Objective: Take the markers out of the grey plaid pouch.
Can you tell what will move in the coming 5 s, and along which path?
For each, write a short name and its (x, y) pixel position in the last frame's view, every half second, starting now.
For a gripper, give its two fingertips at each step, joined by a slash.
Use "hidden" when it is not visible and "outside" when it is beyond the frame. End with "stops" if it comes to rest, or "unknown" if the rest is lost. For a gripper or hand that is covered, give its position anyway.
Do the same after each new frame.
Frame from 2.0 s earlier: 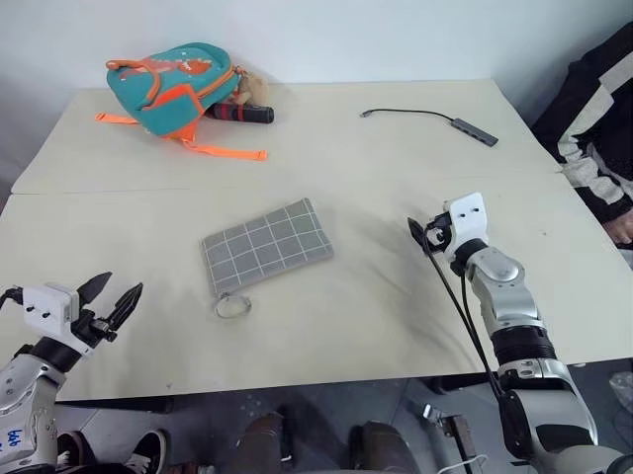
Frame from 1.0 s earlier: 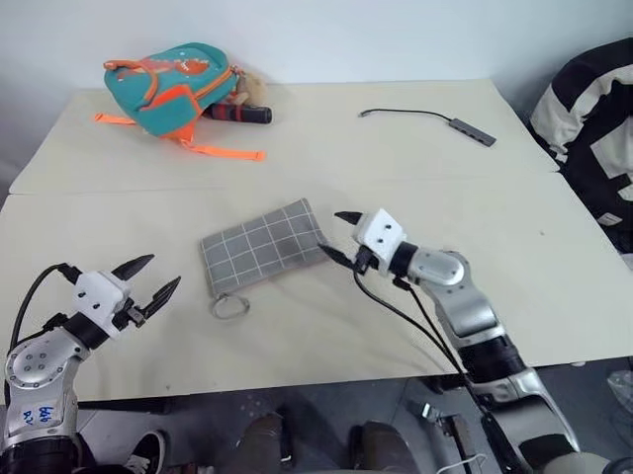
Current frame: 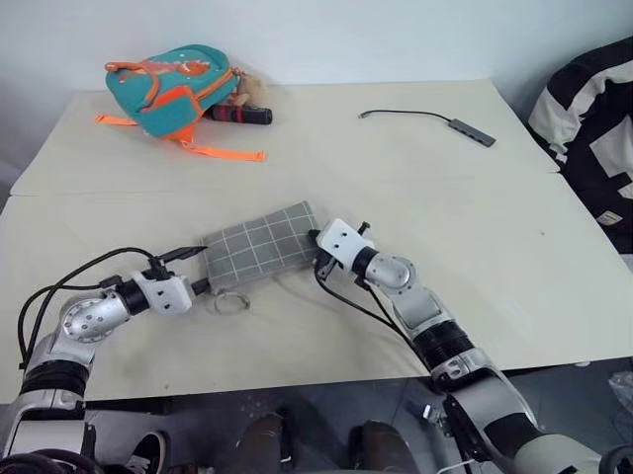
grey plaid pouch: (263, 248) (262, 243) (275, 241) (308, 231) (318, 230) (313, 239) (295, 242) (303, 238) (315, 239) (320, 242) (321, 242)
left gripper: (208, 247)/(217, 280) (226, 253)/(224, 265) (241, 255)/(236, 262) (273, 242)/(270, 250) (288, 244)/(284, 252) (285, 253)/(280, 260) (256, 254)/(253, 261) (259, 248)/(258, 256) (274, 251)/(271, 258) (283, 249)/(279, 257) (282, 249)/(279, 257)
right gripper: (306, 245)/(308, 232) (307, 245)/(308, 235) (301, 255)/(313, 238) (295, 313)/(313, 281) (276, 295)/(297, 272) (318, 274)/(325, 271) (383, 254)/(387, 251) (386, 285)/(394, 268) (323, 244)/(324, 239) (323, 248)/(324, 244) (315, 254)/(315, 250)

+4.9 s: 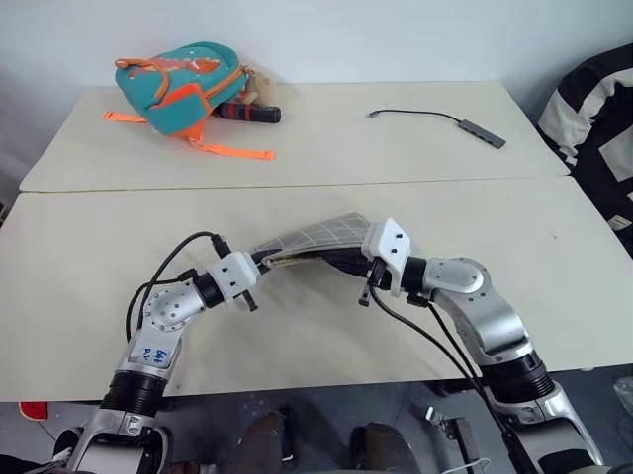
grey plaid pouch: (320, 242) (321, 243) (325, 243) (327, 245) (330, 245) (330, 246) (336, 249) (342, 249) stops
left gripper: (282, 249)/(279, 257) (284, 251)/(280, 258) (294, 249)/(290, 257) (297, 250)/(293, 258) (294, 250)/(294, 259) (295, 251)/(295, 262) (294, 251)/(297, 261) stops
right gripper: (316, 254)/(316, 250) (307, 256)/(309, 251) (315, 252)/(318, 246) (316, 251)/(328, 238) (313, 250)/(329, 235) (304, 251)/(319, 237) (313, 254)/(319, 245) (314, 257)/(317, 245) (321, 252)/(325, 237) (319, 257)/(323, 243) (315, 254)/(320, 240)

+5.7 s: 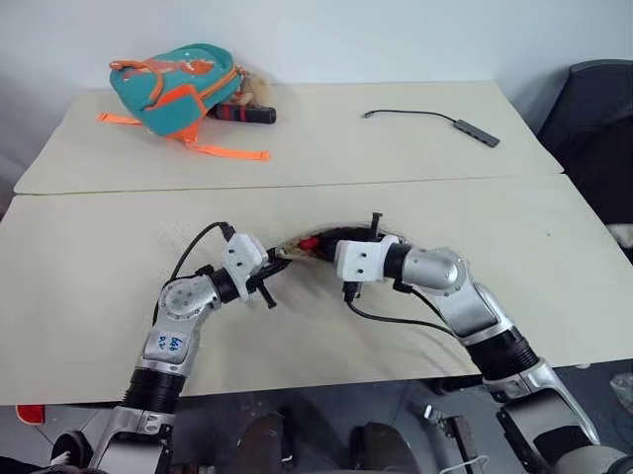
grey plaid pouch: (338, 246) (335, 245) (332, 247) (329, 249) (326, 245) (321, 241) (320, 240) (320, 241) (322, 239) (331, 237) (340, 235)
black marker with red cap: (333, 243) (330, 244) (329, 247) (327, 251) (377, 248) (436, 248) (453, 248) stops
left gripper: (288, 250)/(293, 260) (286, 250)/(292, 259) (288, 252)/(293, 260) (290, 254)/(295, 261) (281, 250)/(286, 258) (271, 247)/(276, 255) (269, 248)/(275, 256) (270, 249)/(275, 257) (273, 250)/(278, 258) (286, 251)/(291, 260) (298, 253)/(303, 262)
right gripper: (311, 250)/(316, 236) (307, 249)/(312, 236) (304, 250)/(309, 238) (302, 252)/(307, 241) (357, 244)/(362, 235) (420, 240)/(425, 233) (436, 236)/(442, 230) (439, 231)/(445, 224) (405, 198)/(427, 181) (361, 218)/(380, 201) (317, 239)/(333, 221)

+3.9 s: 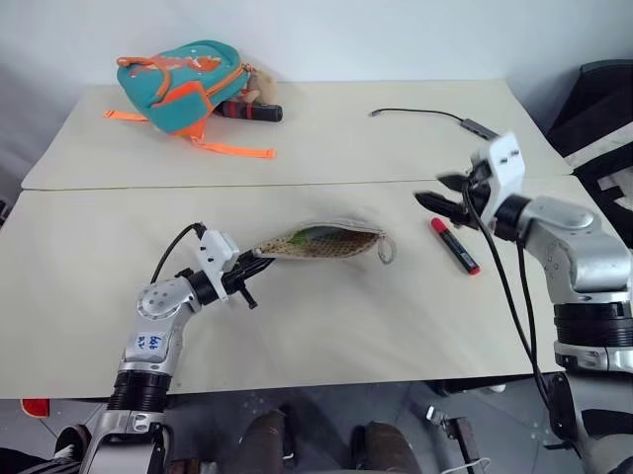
grey plaid pouch: (320, 240) (329, 237) (339, 235) (339, 235) (331, 236) (327, 237) (327, 234) (319, 237) (308, 247) (307, 247) (313, 244)
left gripper: (271, 250)/(276, 258) (283, 251)/(288, 260) (296, 252)/(301, 262) (300, 254)/(306, 263) (297, 254)/(303, 263) (294, 252)/(299, 261) (288, 246)/(294, 255) (282, 251)/(288, 259) (275, 268)/(280, 275) (272, 266)/(277, 274) (278, 259)/(283, 266)
right gripper: (413, 194)/(436, 177) (370, 214)/(389, 197) (326, 235)/(342, 217) (306, 244)/(320, 226) (299, 246)/(313, 229) (297, 244)/(310, 229) (305, 238)/(315, 225) (302, 239)/(311, 227) (290, 251)/(299, 239) (285, 253)/(294, 243) (295, 248)/(302, 239)

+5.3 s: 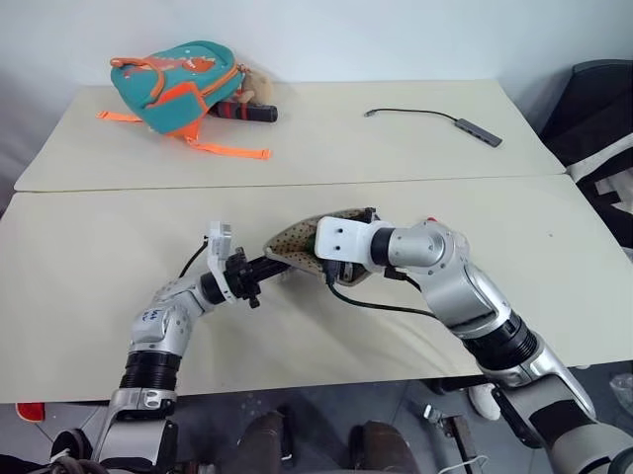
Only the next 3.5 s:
grey plaid pouch: (320, 247) (303, 243) (292, 240) (287, 240) (282, 240) (277, 245) (269, 253) (261, 262)
green highlighter: hidden hidden (306, 210) (350, 227) (394, 244) (420, 257) stops
left gripper: (286, 258)/(291, 265) (272, 245)/(277, 252) (261, 238)/(266, 245) (250, 237)/(255, 244) (239, 236)/(245, 243) (218, 240)/(227, 249) (163, 245)/(185, 257) (108, 250)/(142, 266)
right gripper: (306, 246)/(311, 237) (294, 234)/(300, 219) (290, 206)/(301, 189) (325, 213)/(343, 194) (360, 221)/(384, 198) (377, 225)/(405, 197) (395, 231)/(423, 204) (412, 238)/(441, 211)

